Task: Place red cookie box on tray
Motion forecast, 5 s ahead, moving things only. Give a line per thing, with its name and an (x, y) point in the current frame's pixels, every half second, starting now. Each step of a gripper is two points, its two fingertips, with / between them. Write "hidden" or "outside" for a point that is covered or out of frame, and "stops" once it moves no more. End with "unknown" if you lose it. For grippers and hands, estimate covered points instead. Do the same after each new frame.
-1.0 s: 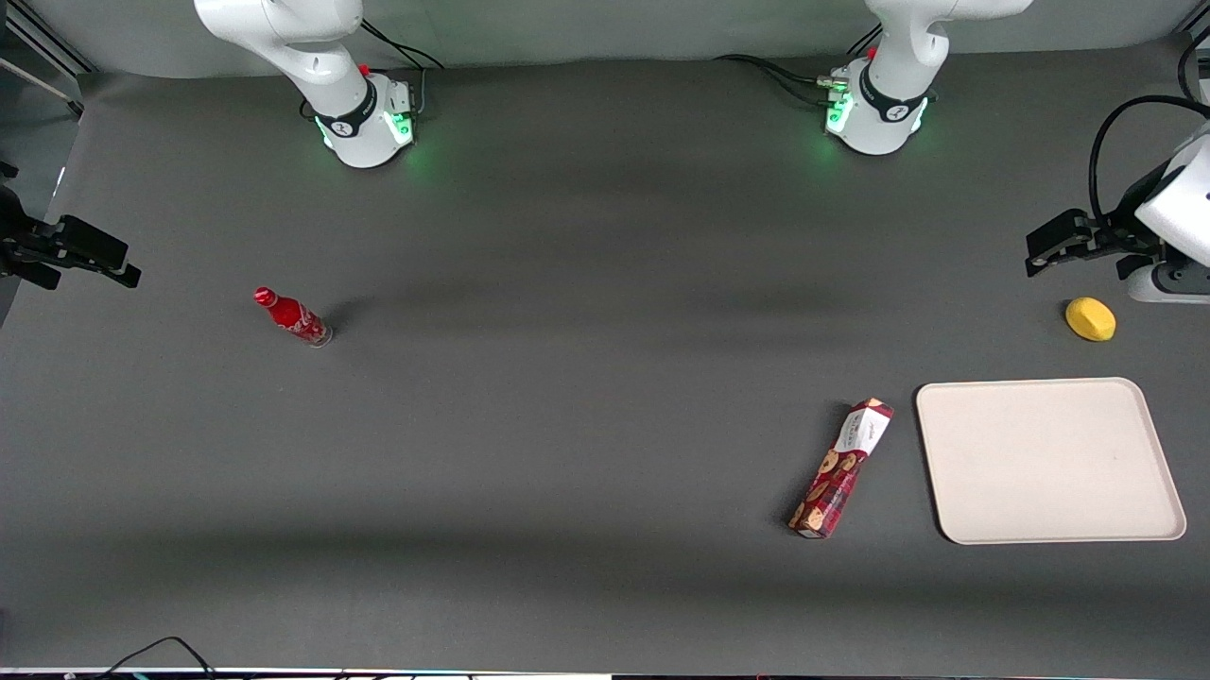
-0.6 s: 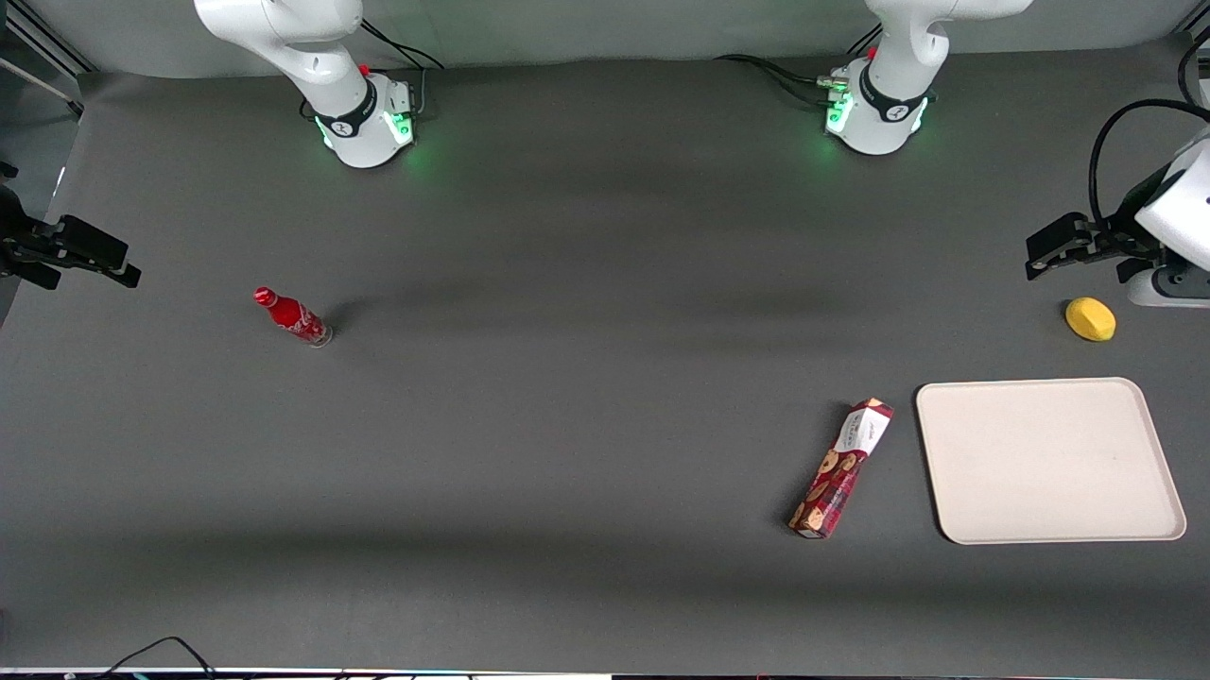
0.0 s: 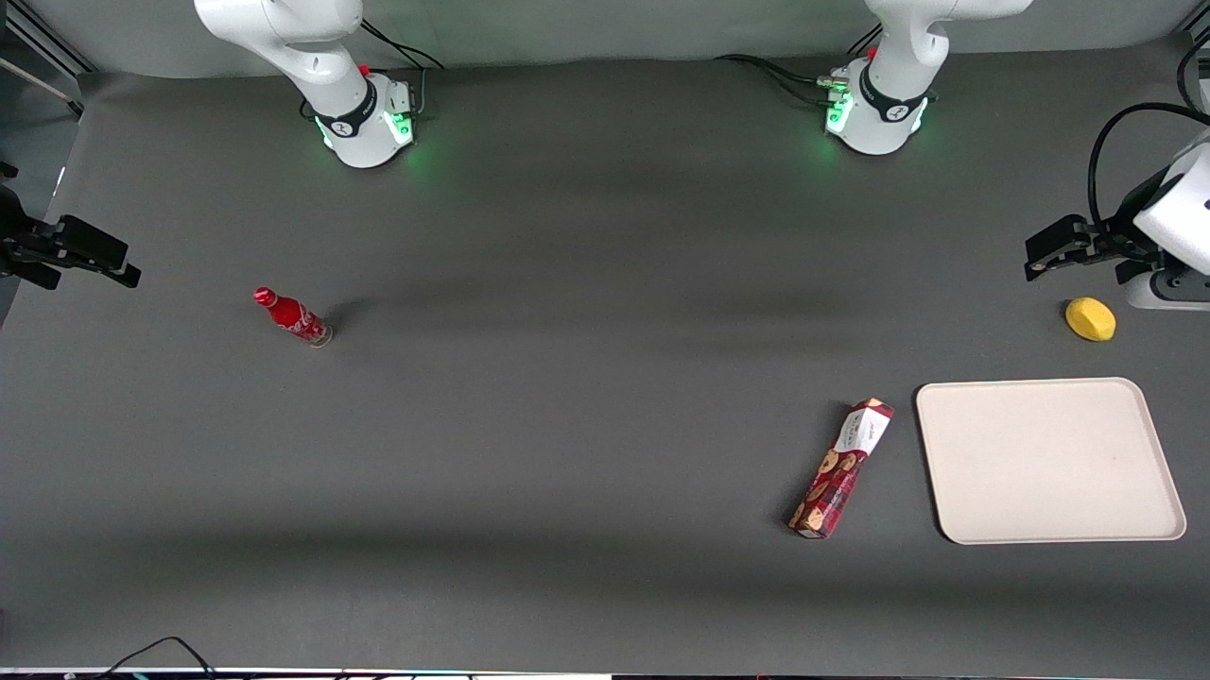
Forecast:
red cookie box: (841, 467) (841, 467) (841, 467) (841, 467) (841, 467) (841, 467) (841, 467) (847, 466) (928, 425) (1072, 384) (1164, 392)
gripper: (1029, 275)/(1113, 278) (1004, 295)/(1084, 300) (928, 369)/(999, 380) (848, 424)/(907, 446) (833, 462)/(887, 486) (821, 456)/(871, 481) (818, 460)/(855, 482) (837, 471)/(844, 475) (912, 429)/(919, 433) (1066, 391)/(1075, 393) (1157, 400)/(1165, 400)

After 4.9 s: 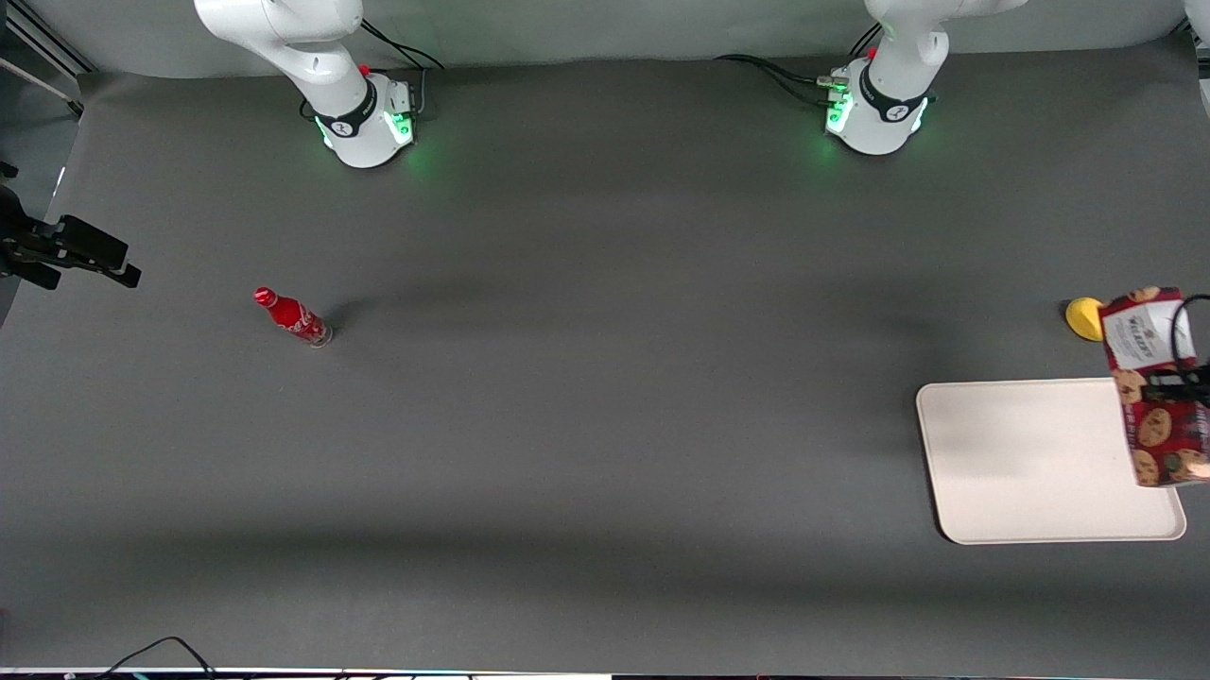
red cookie box: (1159, 387) (1180, 413) (1154, 428) (1148, 433) stops
gripper: (1140, 393)/(1149, 393) (1172, 418)/(1179, 418) (1144, 433)/(1151, 433) (1139, 437)/(1146, 437) (1123, 442)/(1162, 442) (1129, 448)/(1189, 450) (1135, 404)/(1208, 412) (1070, 320)/(1151, 326) (979, 229)/(1058, 229) (993, 226)/(1074, 224) (1027, 238)/(1109, 236)

